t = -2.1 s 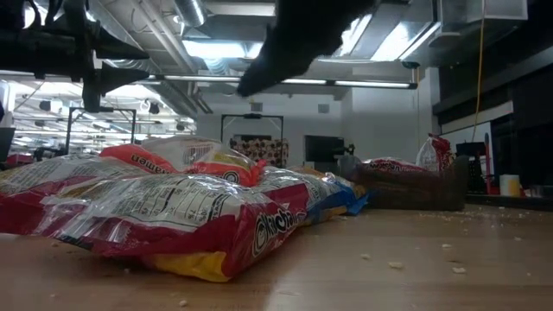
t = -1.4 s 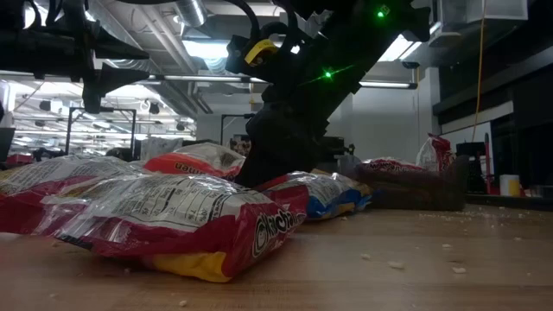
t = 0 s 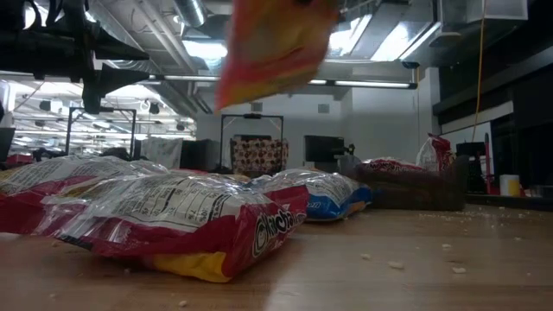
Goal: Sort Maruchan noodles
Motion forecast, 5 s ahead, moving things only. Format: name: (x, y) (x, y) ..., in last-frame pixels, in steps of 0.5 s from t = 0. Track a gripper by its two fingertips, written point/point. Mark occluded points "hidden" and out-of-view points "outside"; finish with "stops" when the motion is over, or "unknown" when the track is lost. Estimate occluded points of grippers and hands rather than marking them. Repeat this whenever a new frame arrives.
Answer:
orange ramen packet: (276, 41) (415, 0) hidden hidden hidden hidden hidden hidden hidden hidden hidden
robot's left gripper: (150, 75)/(150, 58) (150, 75)/(150, 58) (149, 77)/(150, 61) (149, 78)/(150, 62) (148, 81)/(150, 66) (148, 81)/(150, 66) stops
robot's right gripper: (303, 5)/(303, 5) outside outside outside outside outside outside (371, 13)/(335, 45) (309, 175)/(273, 163) (289, 247)/(259, 219) (274, 234)/(267, 225)

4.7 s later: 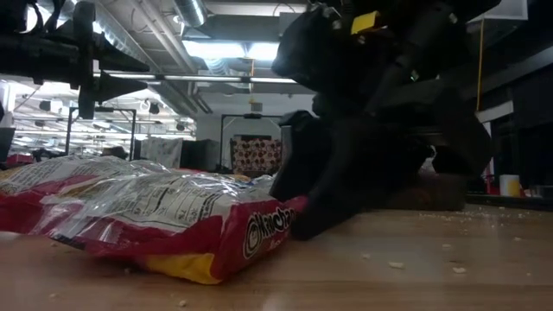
dark red ramen packet: (162, 223) (181, 216) (199, 206) (264, 171) (330, 137) (371, 123) (375, 138) (379, 154) stops
robot's right gripper: (282, 242)/(262, 220) (270, 229)/(269, 228) (260, 175)/(260, 175) (280, 81)/(280, 81) (342, 61)/(342, 61) (373, 97)/(373, 97) (382, 135)/(382, 135) (406, 153)/(408, 152) (377, 98)/(389, 100) (262, 55)/(266, 72) (316, 182)/(321, 181)

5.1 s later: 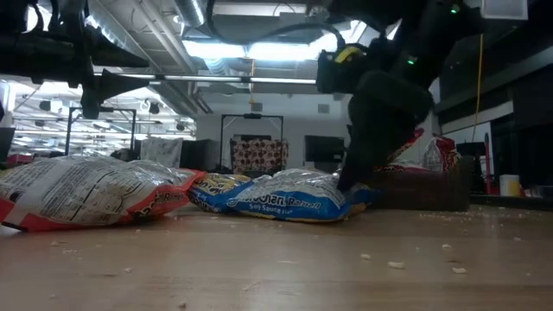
blue and white ramen packet: (294, 195) (283, 197) (281, 196) (237, 157) (163, 32) hidden hidden hidden hidden hidden hidden
robot's right gripper: (331, 193)/(336, 187) (340, 213)/(337, 199) (332, 218)/(333, 214) (289, 169)/(289, 169) (194, 27)/(194, 27) outside outside outside outside (209, 79)/(219, 72) (263, 181)/(265, 174)

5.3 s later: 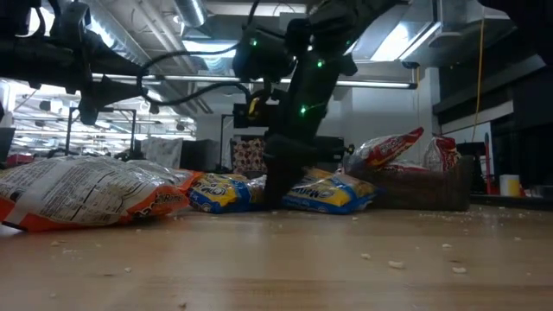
blue and yellow ramen packet: (231, 193) (220, 192) (217, 185) (213, 153) (197, 117) hidden hidden hidden hidden hidden hidden
robot's right gripper: (261, 209)/(264, 199) (234, 210)/(237, 205) (243, 202)/(243, 202) (244, 128)/(244, 128) (186, 26)/(186, 26) outside outside outside outside outside/(35, 4) (258, 120)/(258, 114)

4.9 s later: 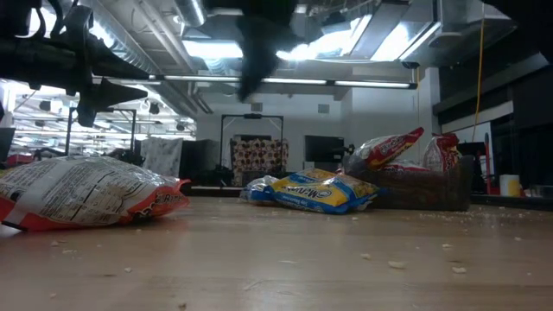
blue and yellow ramen packet: (322, 191) (322, 191) (324, 191) (324, 192) (327, 191) (324, 184) (320, 173) (333, 172) (346, 171) (372, 197) (379, 198)
blue and white ramen packet: (272, 190) (272, 190) (272, 190) (272, 190) (269, 190) (261, 183) (254, 174) (253, 172) (251, 171) (242, 192) (242, 192)
robot's right gripper: (240, 102)/(241, 95) (278, 188)/(277, 184) (281, 206)/(279, 199) (264, 192)/(264, 184) (277, 210)/(276, 204) (281, 197)/(281, 197) (254, 117)/(254, 117) (232, 85)/(232, 85) (281, 116)/(280, 117) (314, 142)/(305, 147) (318, 202)/(308, 196)

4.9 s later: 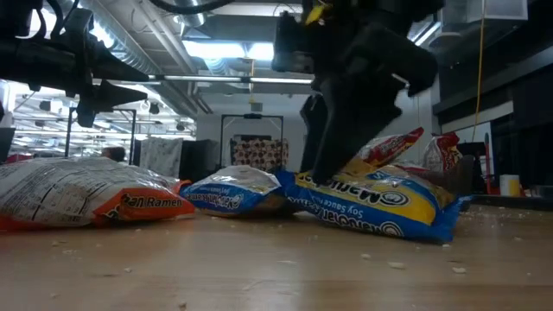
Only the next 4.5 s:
blue and yellow ramen packet: (372, 197) (400, 201) (328, 126) (249, 45) hidden hidden hidden hidden hidden hidden
robot's right gripper: (310, 187)/(300, 185) (338, 226)/(330, 217) (333, 218)/(332, 218) (233, 96)/(233, 97) outside outside outside outside outside outside

